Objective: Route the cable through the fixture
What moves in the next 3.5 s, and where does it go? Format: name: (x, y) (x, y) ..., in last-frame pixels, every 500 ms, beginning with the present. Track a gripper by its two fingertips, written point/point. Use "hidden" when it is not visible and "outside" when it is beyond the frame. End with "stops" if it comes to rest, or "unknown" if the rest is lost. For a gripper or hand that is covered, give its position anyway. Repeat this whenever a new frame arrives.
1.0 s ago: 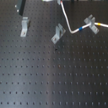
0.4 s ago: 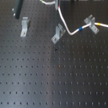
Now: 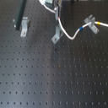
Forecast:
white cable with colored bands: (71, 39) (71, 39) (71, 38) (71, 37) (72, 36) (72, 35) (72, 35) (72, 37)
robot gripper: (57, 20)/(60, 19) (56, 20)/(59, 19) (55, 21)/(58, 20) (55, 22)/(58, 21) (55, 23)/(58, 23) (55, 25)/(58, 24) (55, 26)/(57, 25) (54, 28)/(57, 27)

